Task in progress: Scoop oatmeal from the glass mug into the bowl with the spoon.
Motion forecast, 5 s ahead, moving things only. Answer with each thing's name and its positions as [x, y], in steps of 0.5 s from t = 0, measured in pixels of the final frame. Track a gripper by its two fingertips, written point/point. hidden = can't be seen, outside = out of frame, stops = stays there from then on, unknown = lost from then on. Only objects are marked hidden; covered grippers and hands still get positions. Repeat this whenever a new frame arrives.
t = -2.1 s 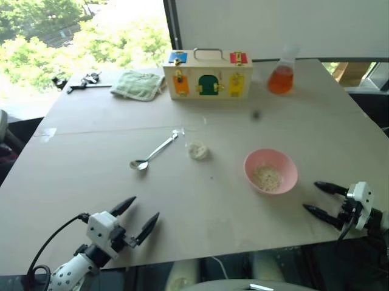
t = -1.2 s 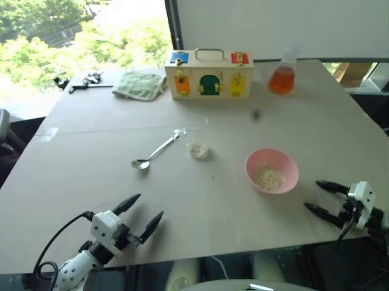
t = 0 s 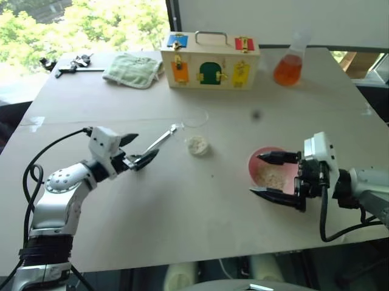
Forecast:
metal spoon: [151, 147] [149, 147] [150, 164] [173, 182] [205, 170] [207, 166] [206, 166] [205, 166] [210, 160] [233, 129] [250, 99]
left gripper: [139, 134]/[159, 149] [150, 139]/[161, 149] [154, 159]/[157, 162] [177, 176]/[180, 180] [209, 164]/[212, 168] [211, 159]/[214, 162] [209, 159]/[212, 162] [208, 158]/[212, 162] [192, 149]/[203, 159] [136, 120]/[156, 129] [152, 117]/[171, 125]
right gripper: [256, 156]/[249, 189] [253, 156]/[244, 187] [247, 159]/[238, 190] [233, 162]/[224, 185] [218, 157]/[210, 163] [212, 143]/[215, 149] [213, 141]/[216, 147] [217, 142]/[219, 147] [223, 135]/[226, 140] [250, 103]/[252, 109] [269, 71]/[271, 77]

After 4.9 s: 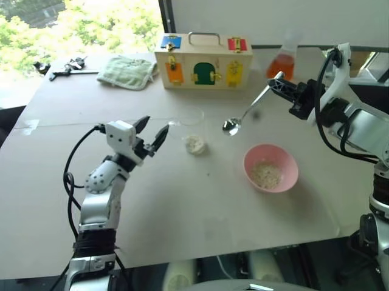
metal spoon: [250, 107] [250, 65] [226, 70] [208, 81] [202, 96] [210, 122] [210, 123] [220, 112] [229, 105] [233, 98] [233, 97]
glass mug: [190, 130] [190, 130] [190, 130] [191, 135] [196, 134] [203, 131] [203, 129] [204, 128] [206, 126] stops
left gripper: [150, 116]/[169, 124] [160, 119]/[177, 127] [171, 120]/[177, 124] [176, 119]/[179, 122] [181, 116]/[185, 119] [188, 112]/[191, 115] [191, 108]/[194, 111] stops
right gripper: [268, 81]/[270, 87] [271, 31]/[274, 39] [239, 36]/[242, 44] [214, 47]/[217, 54] [206, 64]/[209, 70] [212, 99]/[215, 103] [219, 99]/[222, 103] [238, 87]/[240, 92] [250, 81]/[252, 86] [256, 73]/[257, 79] [257, 74]/[259, 79]

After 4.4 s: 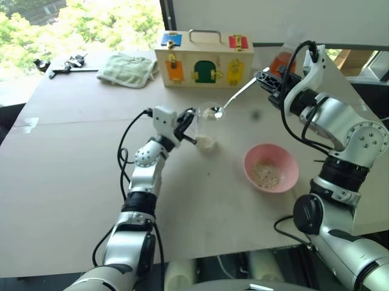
metal spoon: [233, 98] [233, 98] [233, 97] [232, 98] [231, 96] [231, 97] [232, 96] [233, 96] [237, 97] [254, 103] [287, 129]
glass mug: [207, 126] [207, 125] [208, 125] [208, 123] [208, 121] [208, 120] [208, 121] [209, 122] [212, 123] [216, 124] [219, 126]
left gripper: [193, 108]/[196, 111] [192, 108]/[195, 111] [192, 108]/[195, 111] [193, 107]/[196, 110] [192, 105]/[195, 108] [191, 105]/[194, 108] [191, 106]/[194, 108] [194, 106]/[197, 109] [197, 106]/[200, 109] [201, 107]/[204, 109] [205, 108]/[208, 111]
right gripper: [255, 73]/[257, 79] [257, 74]/[259, 79] [259, 74]/[261, 80] [259, 76]/[261, 81] [261, 78]/[262, 83] [263, 80]/[263, 85] [263, 79]/[263, 84] [265, 80]/[265, 85] [270, 81]/[269, 86] [292, 85]/[291, 91] [327, 115]/[326, 122]

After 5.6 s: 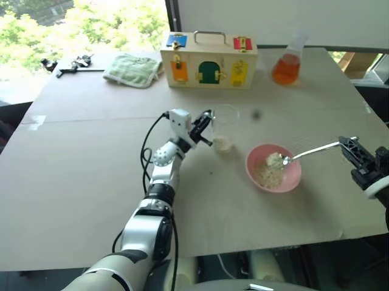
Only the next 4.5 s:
metal spoon: [307, 153] [302, 153] [299, 154] [302, 142] [287, 132] [240, 127] [207, 127] [205, 127] [203, 128] [202, 129]
glass mug: [222, 128] [221, 127] [221, 127] [221, 127] [218, 127] [210, 129] [204, 130] [202, 130] [200, 130] [199, 130]
pink bowl: [274, 169] [275, 169] [282, 169] [283, 169] [283, 168] [284, 169] [284, 169] [282, 167] [279, 166] [278, 165]
left gripper: [209, 110]/[212, 113] [207, 109]/[210, 112] [207, 108]/[210, 111] [207, 108]/[210, 111] [203, 109]/[206, 112] [195, 110]/[198, 113] [187, 116]/[190, 120] [175, 142]/[182, 147] [163, 168]/[174, 175] [156, 183]/[170, 192]
right gripper: [340, 137]/[340, 143] [313, 127]/[316, 133] [302, 129]/[305, 133] [314, 117]/[317, 123] [309, 104]/[312, 110] [262, 85]/[266, 93] [248, 73]/[251, 81] [282, 114]/[280, 121] [316, 155]/[308, 161] [336, 180]/[326, 186]

